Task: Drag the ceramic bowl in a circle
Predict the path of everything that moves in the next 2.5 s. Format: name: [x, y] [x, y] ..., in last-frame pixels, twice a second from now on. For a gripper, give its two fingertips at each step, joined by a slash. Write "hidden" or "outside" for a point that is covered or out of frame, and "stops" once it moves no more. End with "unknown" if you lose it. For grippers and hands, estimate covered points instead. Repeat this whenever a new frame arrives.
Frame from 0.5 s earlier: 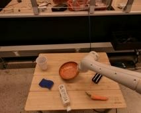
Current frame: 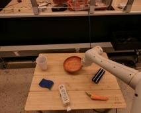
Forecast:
orange ceramic bowl: [73, 64] [80, 68] [82, 79] [77, 74] [72, 70] [69, 68]
robot's right gripper: [83, 67]/[81, 66] [89, 72]/[88, 72] [91, 84]/[90, 84] [85, 85]/[84, 84] [79, 74]/[78, 74] [81, 69]/[80, 68]

